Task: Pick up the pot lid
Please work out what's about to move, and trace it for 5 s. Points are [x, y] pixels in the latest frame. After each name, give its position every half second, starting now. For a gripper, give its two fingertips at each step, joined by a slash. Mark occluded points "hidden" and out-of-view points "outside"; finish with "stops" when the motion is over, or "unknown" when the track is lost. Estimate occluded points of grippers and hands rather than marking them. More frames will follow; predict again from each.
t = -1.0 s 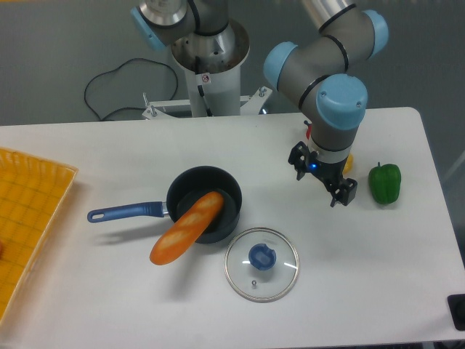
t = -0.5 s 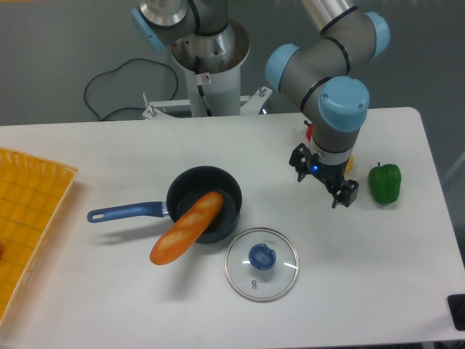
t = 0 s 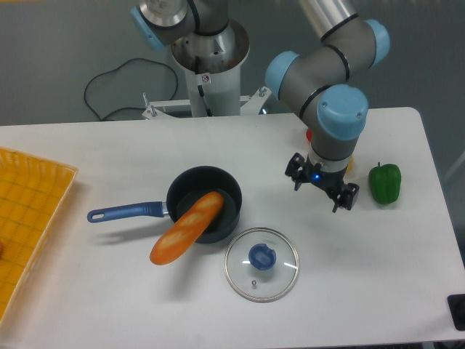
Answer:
gripper: [336, 209]/[300, 189] [317, 222]/[281, 204] [299, 243]/[267, 220] [290, 255]/[260, 230] [288, 261]/[258, 235] [280, 262]/[251, 236] [277, 264]/[249, 238] [277, 266]/[248, 240] [277, 268]/[248, 242] [276, 270]/[247, 245] [275, 269]/[249, 247]

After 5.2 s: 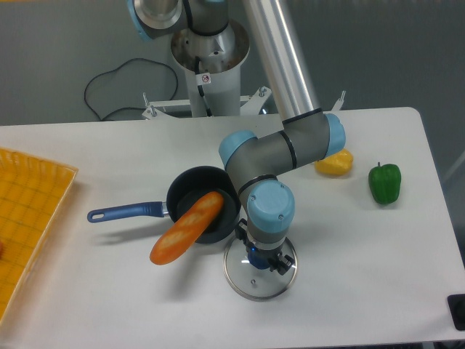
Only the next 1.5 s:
gripper: [273, 268]/[250, 249] [269, 265]/[254, 253] [270, 266]/[257, 254] [281, 261]/[267, 250]

